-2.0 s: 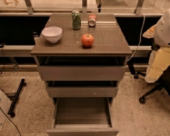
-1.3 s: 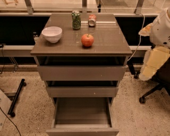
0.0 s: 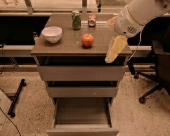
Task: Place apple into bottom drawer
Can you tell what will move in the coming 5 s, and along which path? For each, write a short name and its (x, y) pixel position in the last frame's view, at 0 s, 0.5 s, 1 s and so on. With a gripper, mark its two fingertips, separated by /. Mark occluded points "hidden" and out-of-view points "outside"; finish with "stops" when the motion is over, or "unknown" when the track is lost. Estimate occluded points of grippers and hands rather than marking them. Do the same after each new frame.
red apple: (87, 40) (87, 40) (87, 40) (87, 40) (87, 40) (87, 40) (87, 40) (87, 41) (87, 41) (88, 38) (87, 36)
robot gripper: (108, 61)/(107, 24) (105, 59)/(103, 24) (100, 57)/(100, 25) (93, 55)/(98, 26) (86, 49)/(95, 23) (83, 46)/(92, 25) (82, 46)/(91, 28) (81, 45)/(88, 32) (81, 44)/(85, 36) (82, 42)/(85, 32) (82, 42)/(85, 28)

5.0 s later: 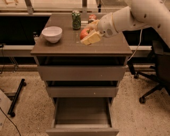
red apple: (87, 36) (79, 50) (75, 62) (74, 69) (73, 74) (73, 81) (73, 88) (75, 92) (76, 96) (79, 101) (81, 103)
robot gripper: (82, 42)/(85, 28) (73, 57)/(76, 41) (68, 70)/(73, 54) (67, 76)/(72, 60) (66, 81)/(71, 66) (67, 88)/(72, 73) (66, 94)/(71, 80) (68, 98)/(73, 84) (70, 102)/(74, 89) (73, 106)/(77, 94) (75, 108)/(80, 96)

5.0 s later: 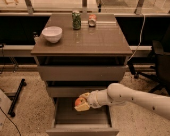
red apple: (81, 103) (83, 106) (85, 108) (86, 109) (86, 109) (86, 109) (87, 110) (88, 110) stops
robot gripper: (75, 108)/(80, 96) (78, 111)/(82, 100) (80, 113)/(84, 102) (81, 113)/(85, 103) (81, 113)/(84, 103) (81, 113)/(85, 103) (83, 114)/(86, 104) (84, 114)/(87, 103) (84, 113)/(88, 103) stops

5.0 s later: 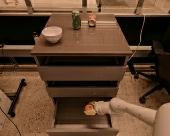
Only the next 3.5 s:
red apple: (89, 109) (89, 111) (90, 113) (91, 114) (92, 116) (92, 118) stops
robot gripper: (85, 112)/(89, 103) (85, 114)/(89, 105) (86, 116)/(90, 107) (87, 117)/(91, 109) (87, 119)/(92, 112) (88, 120)/(93, 113) (89, 121)/(94, 114) (89, 121)/(94, 114)

